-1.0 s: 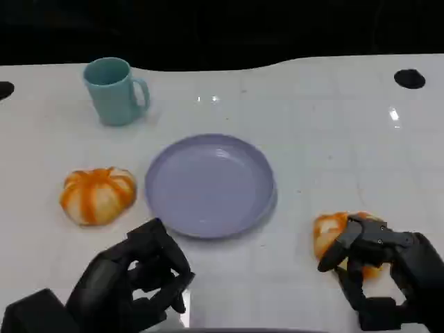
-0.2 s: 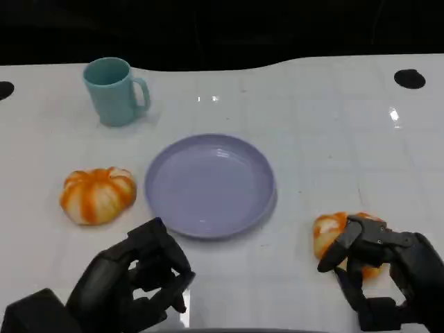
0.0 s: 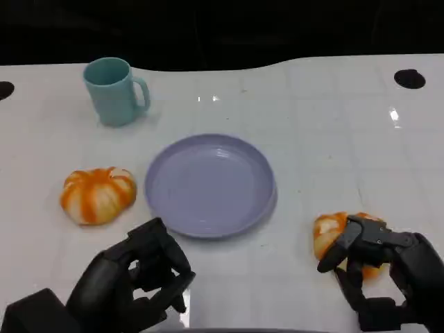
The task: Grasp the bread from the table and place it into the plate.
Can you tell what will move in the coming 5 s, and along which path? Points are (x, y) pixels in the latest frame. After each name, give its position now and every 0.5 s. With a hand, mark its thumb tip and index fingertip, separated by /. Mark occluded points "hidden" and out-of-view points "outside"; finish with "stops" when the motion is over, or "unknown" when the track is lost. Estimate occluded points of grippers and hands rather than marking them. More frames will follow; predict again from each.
orange striped bread bun: (352, 246) (352, 246) (352, 246) (352, 246) (352, 246) (349, 238) (344, 229) (337, 217) (310, 198) (267, 181) (237, 172)
left robot hand: (193, 274)/(187, 271) (193, 275)/(188, 271) (194, 276)/(189, 272) (199, 276)/(194, 273) (201, 277)/(195, 273) (202, 278)/(196, 274) (203, 279)/(198, 276) (204, 280)/(199, 277) stops
right robot hand: (336, 269)/(321, 268) (340, 271)/(321, 252) (349, 277)/(323, 213) (364, 288)/(323, 208) (362, 286)/(319, 214) (349, 271)/(315, 214) (334, 255)/(311, 213) (323, 244)/(306, 209) (294, 228)/(283, 196) (251, 211)/(243, 182) (222, 198)/(210, 167)

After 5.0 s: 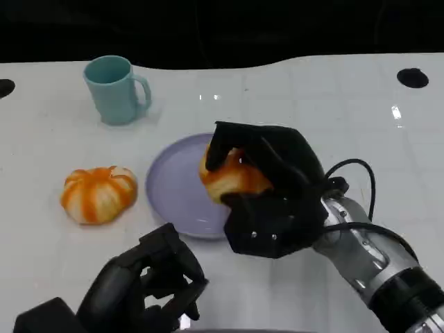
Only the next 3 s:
orange striped bread bun: (237, 172) (219, 200) stops
left robot hand: (206, 280)/(201, 278) (206, 280)/(201, 278) (207, 280)/(202, 277) (208, 279)/(203, 277) (206, 278)/(200, 275) (202, 277)/(196, 274) (199, 276)/(193, 273)
right robot hand: (222, 198)/(210, 167) (212, 189)/(194, 133) (236, 204)/(219, 141) (275, 231)/(255, 195) (301, 251)/(283, 234) (320, 267)/(304, 261) (332, 277)/(316, 277)

